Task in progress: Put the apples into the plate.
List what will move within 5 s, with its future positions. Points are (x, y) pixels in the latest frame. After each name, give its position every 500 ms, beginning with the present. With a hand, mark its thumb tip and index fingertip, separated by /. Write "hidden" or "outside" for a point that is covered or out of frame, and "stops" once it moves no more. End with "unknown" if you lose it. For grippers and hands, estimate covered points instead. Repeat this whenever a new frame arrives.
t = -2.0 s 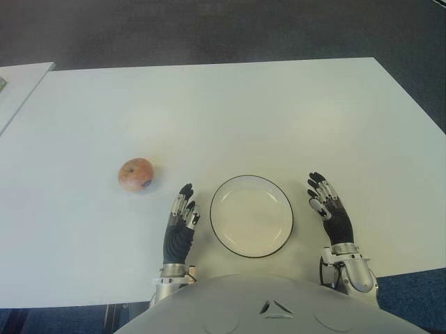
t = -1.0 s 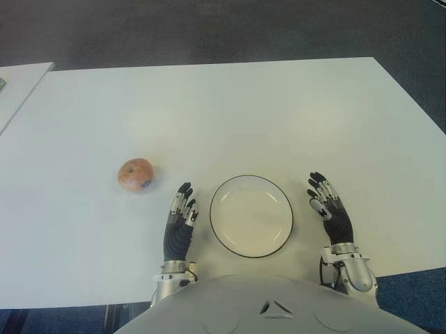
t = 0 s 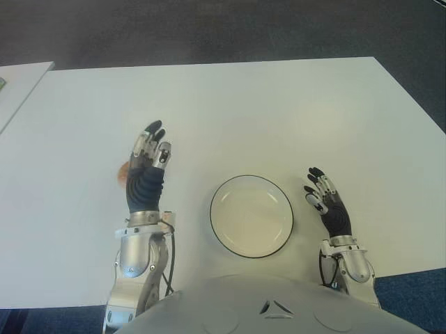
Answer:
left robot hand: (166, 143)/(160, 121) (174, 144)/(156, 110) (177, 154)/(158, 113) (172, 161)/(157, 122) (165, 166)/(153, 129) (162, 170)/(152, 135) (161, 174)/(152, 139) (160, 178)/(152, 144) (159, 183)/(151, 149) (154, 185)/(146, 151) (149, 186)/(140, 152)
right robot hand: (307, 195)/(314, 168) (305, 196)/(314, 167) (306, 196)/(314, 167) (309, 195)/(316, 167) (312, 194)/(318, 166) (316, 193)/(322, 166) (319, 193)/(325, 166) (321, 193)/(326, 166) (322, 192)/(328, 165) (324, 191)/(330, 165) (325, 190)/(333, 164)

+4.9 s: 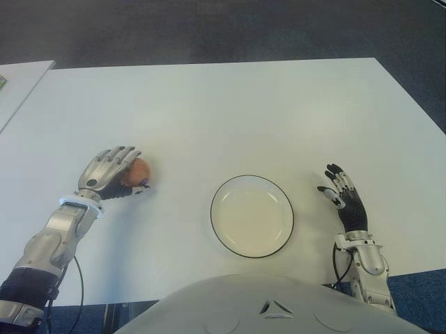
red apple: (134, 173) (130, 169) (126, 165) (123, 161) (121, 159) (120, 158) (125, 158) (135, 155) (144, 145) (163, 136) (204, 145)
left robot hand: (150, 186)/(141, 152) (146, 183)/(135, 148) (142, 180)/(130, 144) (138, 177)/(125, 141) (138, 174)/(121, 141) (139, 172)/(118, 142) (144, 171)/(123, 141) (154, 170)/(135, 138) (164, 163)/(145, 126) (183, 158)/(166, 113) (222, 172)/(211, 121)
right robot hand: (325, 190)/(332, 164) (328, 190)/(334, 164) (331, 190)/(336, 164) (334, 191)/(338, 164) (335, 191)/(339, 164) (335, 191)/(340, 164) (335, 191)/(340, 164) (334, 191)/(338, 164) stops

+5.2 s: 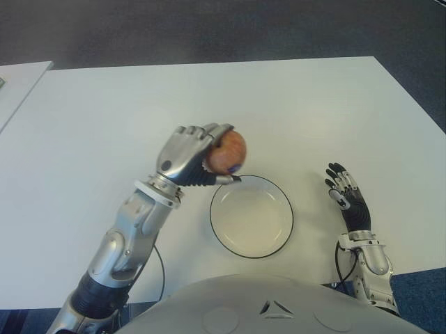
red apple: (225, 152) (241, 172) (257, 193) (259, 201) (252, 207) (252, 212) (252, 212) (252, 213) (252, 212) (254, 218) (256, 223)
left robot hand: (241, 180)/(233, 127) (252, 201)/(251, 149) (263, 222)/(268, 171) (263, 230)/(270, 180) (256, 235)/(263, 186) (254, 239)/(263, 192) (253, 240)/(264, 193) (252, 241)/(265, 193) (256, 241)/(265, 192) (263, 231)/(267, 185) (260, 232)/(270, 178)
right robot hand: (330, 191)/(334, 163) (328, 190)/(333, 163) (326, 189)/(332, 164) (325, 189)/(332, 164) (325, 189)/(331, 163) (325, 189)/(331, 164) (323, 189)/(330, 164) stops

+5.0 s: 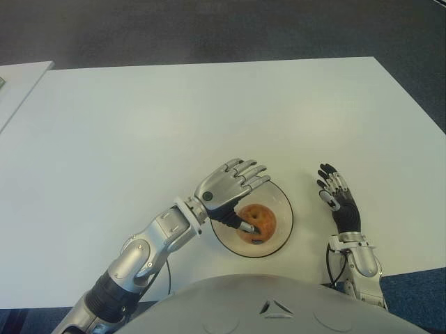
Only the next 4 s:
red apple: (256, 223) (255, 234) stops
left robot hand: (260, 232)/(270, 178) (260, 230)/(270, 176) (260, 193)/(248, 148) (207, 180)/(198, 160) (191, 186)/(184, 167) (192, 194)/(184, 174) (194, 199)/(185, 177) stops
right robot hand: (321, 191)/(326, 164) (321, 191)/(326, 164) (318, 195)/(323, 166) (319, 202)/(323, 171) (318, 203)/(323, 173) (318, 204)/(323, 174) (315, 204)/(321, 173) (312, 203)/(318, 173) (310, 202)/(316, 173)

